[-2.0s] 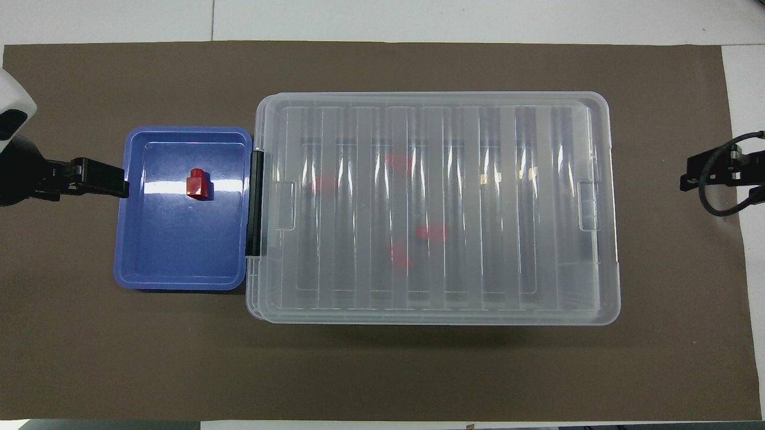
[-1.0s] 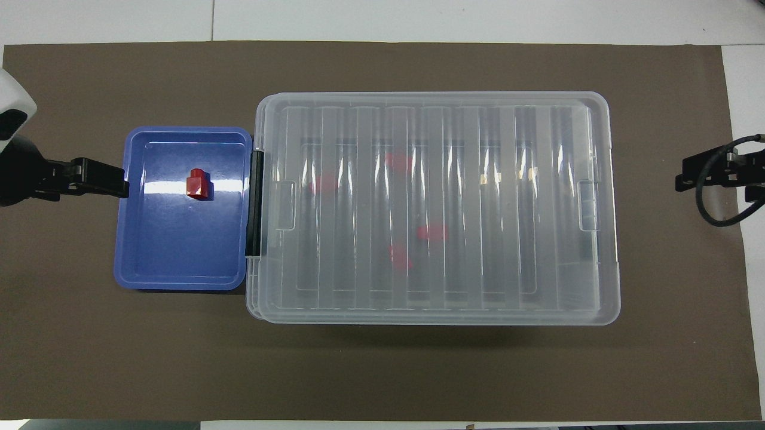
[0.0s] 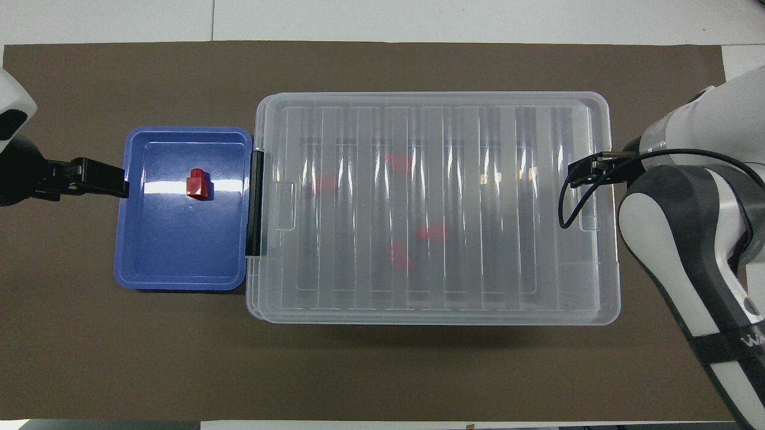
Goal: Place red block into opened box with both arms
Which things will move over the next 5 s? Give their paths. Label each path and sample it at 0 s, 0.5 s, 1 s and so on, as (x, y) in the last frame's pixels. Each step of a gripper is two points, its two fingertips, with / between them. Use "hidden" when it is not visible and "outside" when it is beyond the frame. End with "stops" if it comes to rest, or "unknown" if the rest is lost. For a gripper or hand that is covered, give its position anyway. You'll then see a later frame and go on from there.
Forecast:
clear plastic box lid: (438, 208) (438, 208) (445, 208) (470, 209) (503, 210) (521, 211) (538, 211) (545, 211) stops
small red block: (197, 184) (197, 184) (197, 184) (197, 184) (197, 184) (197, 184) (196, 183) (185, 182) (197, 182) (231, 184) hidden
robot's left gripper: (118, 187)/(52, 191) (118, 187)/(52, 191) (119, 187)/(54, 192) (155, 183)/(97, 186) (197, 184)/(150, 187) (210, 179)/(169, 181) (202, 189)/(185, 191) (196, 190)/(181, 191) (177, 188)/(158, 190) (278, 205)/(260, 208) (333, 221)/(316, 223)
robot's right gripper: (628, 184)/(576, 182) (636, 196)/(586, 193) (652, 204)/(602, 203) (686, 204)/(636, 204) (718, 207)/(669, 209) (736, 210)/(687, 213) (753, 214)/(704, 217) (758, 215)/(710, 219) (761, 213)/(711, 217) outside/(719, 211) outside/(727, 195)

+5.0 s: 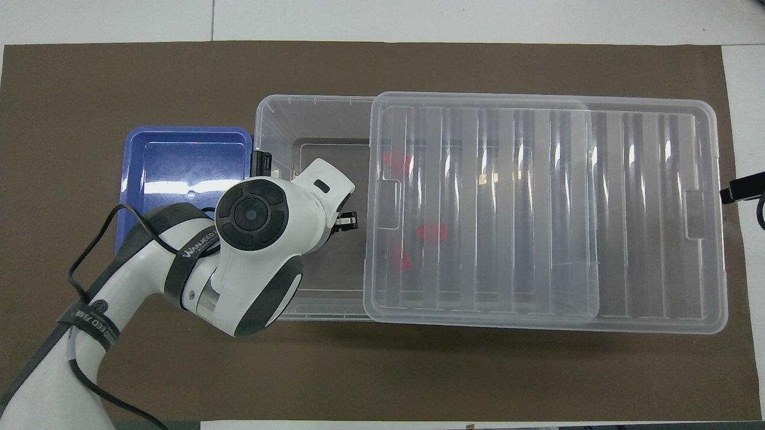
robot's left gripper: (333, 221)/(316, 223) (338, 233)/(322, 235) (353, 219)/(308, 225) (301, 208)/(247, 218) (198, 203)/(138, 208) (115, 175)/(49, 184) (112, 171)/(45, 174) (110, 174)/(43, 177) stops
robot's right gripper: outside/(727, 195) (761, 185)/(702, 186) (757, 188)/(698, 187) (758, 196)/(699, 190) (760, 195)/(700, 189) (755, 189)/(693, 185) (764, 187)/(700, 185) (761, 186)/(697, 184) (754, 185)/(690, 184) stops

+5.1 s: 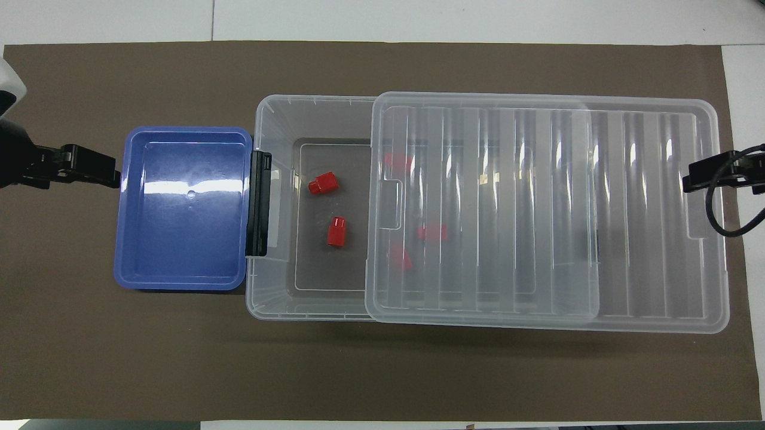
clear plastic box lid: (546, 211) (546, 211) (546, 211) (546, 211) (541, 211) (521, 210) (480, 208) (458, 208) (453, 208) (445, 208) (439, 208)
robot's right gripper: (755, 185)/(691, 184) outside/(717, 183) outside/(761, 199) (747, 206)/(746, 206) (715, 204)/(715, 204) (697, 201)/(697, 201) (653, 197)/(652, 197) (632, 197)/(632, 197) (627, 197)/(627, 197) (620, 197)/(619, 197) (614, 197)/(613, 197)

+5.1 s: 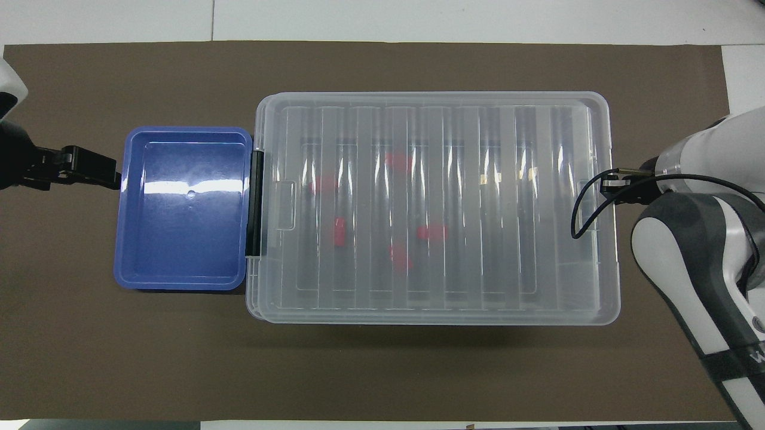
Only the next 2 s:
robot's right gripper: (614, 197)/(613, 197) (626, 197)/(626, 197) (695, 203)/(684, 202) (750, 204)/(691, 200) (754, 200)/(690, 196)

